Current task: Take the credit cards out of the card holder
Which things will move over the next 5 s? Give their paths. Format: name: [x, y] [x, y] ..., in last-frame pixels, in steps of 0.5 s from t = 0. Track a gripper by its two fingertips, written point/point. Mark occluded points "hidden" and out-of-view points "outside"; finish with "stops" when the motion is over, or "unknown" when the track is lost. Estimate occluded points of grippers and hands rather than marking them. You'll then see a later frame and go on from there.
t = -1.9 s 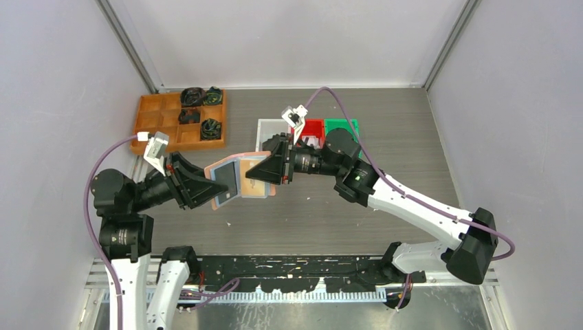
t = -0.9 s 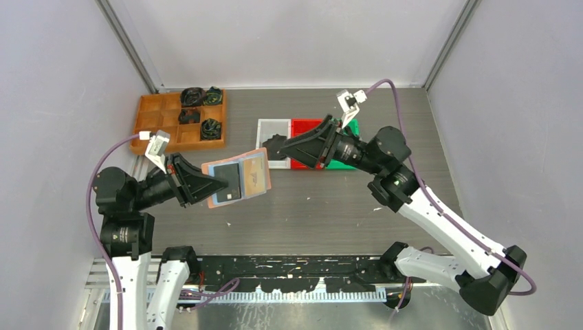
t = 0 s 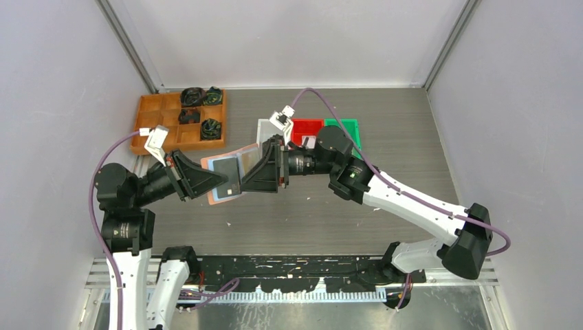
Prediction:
black credit card: [227, 178] [227, 179] [230, 180] [232, 180] [233, 180] [238, 177] [238, 177] [238, 174] [252, 164] [282, 130] [278, 136]
robot's right gripper: [240, 185]/[243, 178] [233, 175]/[233, 174] [238, 175]/[237, 175] [243, 175]/[242, 174] [243, 174]/[243, 174] [252, 169]/[252, 169] [246, 176]/[244, 174] [241, 175]/[240, 175] [254, 168]/[254, 168] [293, 125]/[293, 125] [284, 145]/[284, 146]

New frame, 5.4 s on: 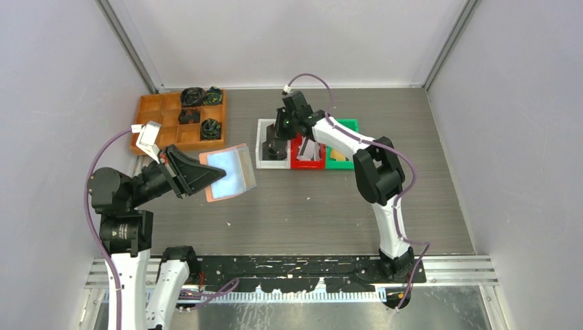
pink card holder: [228, 172] [228, 172] [228, 171] [231, 172] [236, 174] [241, 183] [242, 187] [240, 197] [236, 194] [232, 192] [231, 192]
robot's left gripper: [224, 167]/[224, 169] [223, 166]/[224, 167] [223, 166]/[223, 168] [222, 167]/[223, 169] [222, 169]/[223, 171] [220, 169]/[226, 178] [222, 176]/[229, 189] [221, 177]/[229, 197] [227, 191]/[229, 197] [226, 184]/[227, 186] [227, 185]/[227, 186]
robot's right gripper: [272, 137]/[273, 137] [269, 139]/[278, 139] [260, 135]/[264, 139] [251, 160]/[241, 165] [254, 169]/[253, 169] [248, 184]/[250, 181] [246, 185]/[249, 181] [247, 198]/[250, 193] [245, 195]/[247, 190] [240, 192]/[245, 183] [247, 194]/[253, 183]

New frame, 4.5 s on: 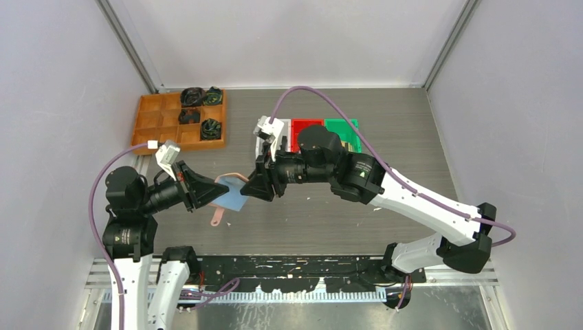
robot's right gripper: [241, 191]/[246, 182] [247, 194]/[253, 183] [248, 195]/[253, 184] [251, 191]/[254, 181] [252, 192]/[254, 184] [253, 194]/[254, 186] [254, 198]/[254, 189] [254, 197]/[254, 190] [253, 197]/[252, 192] [253, 198]/[252, 192] [253, 176]/[255, 172]

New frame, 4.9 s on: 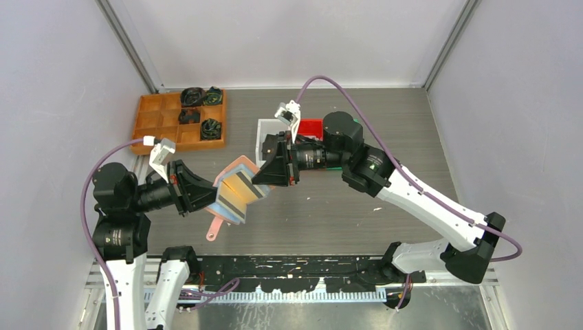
pink card holder: [239, 190] [237, 190] [243, 191] [239, 182] [234, 177] [233, 177] [237, 184] [239, 181] [242, 169] [243, 161] [239, 162]
gold credit card with black stripe: [232, 201] [232, 199] [234, 202] [229, 191] [222, 184] [221, 186] [223, 191] [225, 186] [227, 172] [227, 162] [224, 162]
robot's left gripper: [227, 190]/[227, 191] [227, 190]/[227, 191] [225, 183]/[229, 201] [222, 180]/[228, 192] [223, 175]/[224, 180] [224, 178]/[225, 181] [226, 186]/[227, 188] [227, 186]/[229, 196] [226, 184]/[229, 194] [224, 179]/[227, 189] [219, 164]/[222, 169]
robot's right gripper: [253, 178]/[254, 176] [247, 183]/[248, 181] [257, 186]/[258, 184] [256, 181]/[257, 179] [252, 174]/[252, 172] [250, 172]/[251, 169] [244, 181]/[246, 175] [249, 175]/[249, 174] [249, 165]/[249, 164] [255, 157]/[255, 156] [252, 158]/[252, 157]

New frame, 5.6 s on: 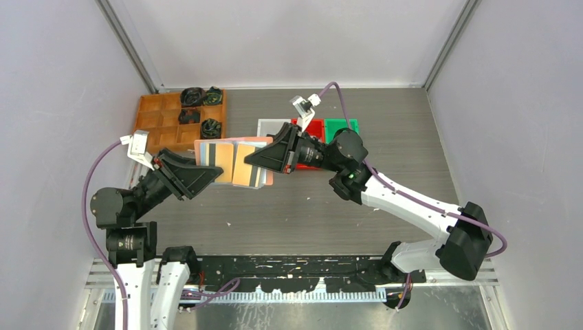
robot's right gripper: [244, 158]/[244, 157] [254, 151]/[257, 147] [249, 156]/[252, 153] [234, 174]/[238, 171] [229, 173]/[232, 171] [231, 172]/[231, 172] [231, 173]/[231, 173] [230, 172]/[230, 172] [229, 171]/[229, 171] [234, 174]/[234, 174] [236, 173]/[236, 173]

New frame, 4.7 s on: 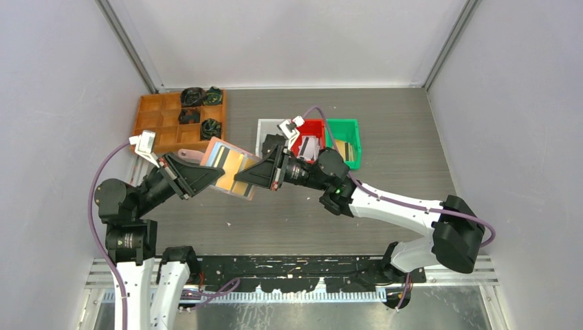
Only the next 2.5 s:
gold credit card with black stripe: [227, 169] [226, 167] [234, 170] [263, 160] [312, 143] [341, 150]
robot's right gripper: [235, 174]/[235, 174] [233, 170]/[233, 170] [242, 177]/[242, 176] [271, 164]/[271, 164] [324, 139]/[324, 139] [347, 144]/[347, 144]

